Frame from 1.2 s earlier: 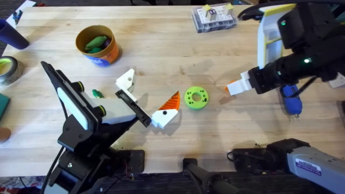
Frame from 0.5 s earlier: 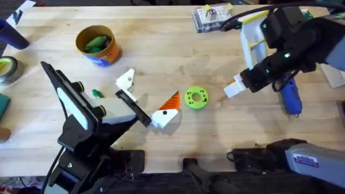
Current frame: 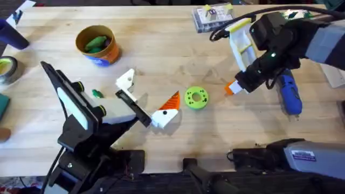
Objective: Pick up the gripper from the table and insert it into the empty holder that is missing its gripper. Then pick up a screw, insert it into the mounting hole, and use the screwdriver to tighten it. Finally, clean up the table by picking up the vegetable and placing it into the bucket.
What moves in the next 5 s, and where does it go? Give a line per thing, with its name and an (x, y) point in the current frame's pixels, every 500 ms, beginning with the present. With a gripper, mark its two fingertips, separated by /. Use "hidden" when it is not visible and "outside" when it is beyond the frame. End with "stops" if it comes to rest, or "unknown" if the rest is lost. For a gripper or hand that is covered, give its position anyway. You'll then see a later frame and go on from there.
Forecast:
orange gripper finger piece: (235, 86) (226, 71) (218, 56) (184, 75) (168, 84) (163, 86) (158, 88) (153, 86) (148, 84) stops
left gripper: (178, 91)/(133, 70) (178, 91)/(133, 70) (178, 91)/(133, 70) (180, 94)/(135, 70) (182, 98)/(139, 72) (185, 102)/(142, 73) (186, 106)/(145, 74) (186, 104)/(144, 73) stops
right gripper: (229, 91)/(228, 87) (221, 76)/(220, 72) (213, 61)/(213, 57) (179, 79)/(180, 79) (162, 87)/(164, 90) (157, 90)/(159, 93) (151, 92)/(154, 95) (146, 90)/(149, 93) (140, 88)/(143, 91) stops

